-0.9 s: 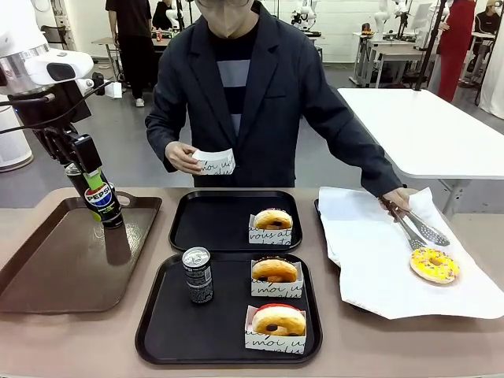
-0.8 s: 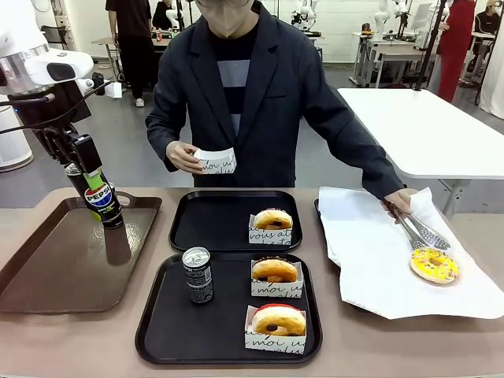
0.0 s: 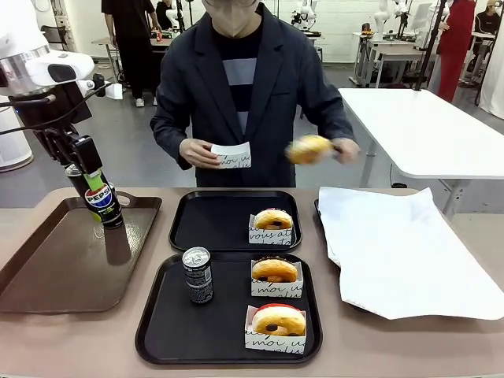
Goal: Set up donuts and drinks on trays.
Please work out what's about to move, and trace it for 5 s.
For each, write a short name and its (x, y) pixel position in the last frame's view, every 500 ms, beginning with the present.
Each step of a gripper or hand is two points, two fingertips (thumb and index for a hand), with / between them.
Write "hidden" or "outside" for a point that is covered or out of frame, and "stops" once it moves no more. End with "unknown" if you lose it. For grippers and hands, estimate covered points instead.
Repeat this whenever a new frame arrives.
black Pepsi can: (91, 189) (116, 188) (141, 188) (156, 193) (125, 209) (130, 201) (184, 182) (205, 190) (209, 201) (210, 206) (210, 206)
yellow sprinkled donut: (309, 150) (284, 154) (259, 157) (248, 170) (267, 195) (269, 201) stops
white paper donut holder: (231, 156) (234, 161) (237, 166) (249, 179) (268, 202) (269, 207) stops
metal tongs: (320, 150) (314, 142) (308, 134) (311, 129) (324, 135) (309, 135) (287, 133) (280, 132) (289, 133) (299, 135) (306, 137)
hand on the left: (213, 146)/(220, 158) (217, 151)/(222, 161) (220, 156)/(224, 165) (231, 170)/(234, 177) (231, 181)/(237, 187) (214, 175)/(224, 177) outside outside outside outside outside
hand on the right: (333, 143)/(338, 154) (324, 141)/(325, 152) (316, 139)/(313, 150) (313, 137)/(308, 148) (317, 137)/(313, 148) (301, 139)/(298, 149) (280, 138)/(278, 150) (273, 139)/(273, 151) (282, 140)/(282, 152) (291, 141)/(290, 153) (298, 142)/(296, 153)
robot's left gripper: (97, 188)/(82, 181) (114, 187)/(99, 180) (143, 185)/(129, 178) (167, 189)/(154, 182) (98, 216)/(90, 205) (137, 198)/(127, 188) (188, 177)/(176, 170) (213, 189)/(200, 181) (216, 202)/(204, 194) (219, 201)/(203, 190) (212, 182)/(191, 169)

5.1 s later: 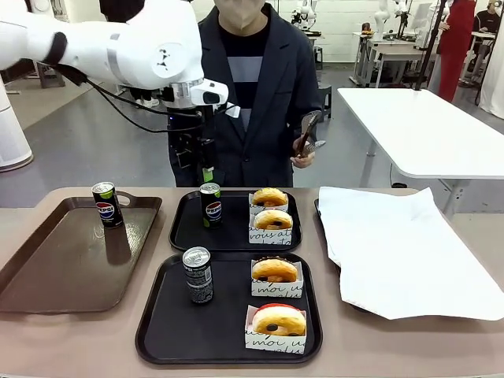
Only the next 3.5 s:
metal tongs: (308, 138) (310, 140) (310, 140) (307, 140) (304, 139) (302, 141) (300, 142) (299, 144)
robot's left gripper: (208, 181)/(187, 168) (188, 186)/(165, 172) (196, 182)/(174, 169) (147, 188)/(121, 184) (114, 227)/(83, 223) (102, 191)/(79, 204) (58, 184)/(48, 209) (14, 187)/(15, 218)

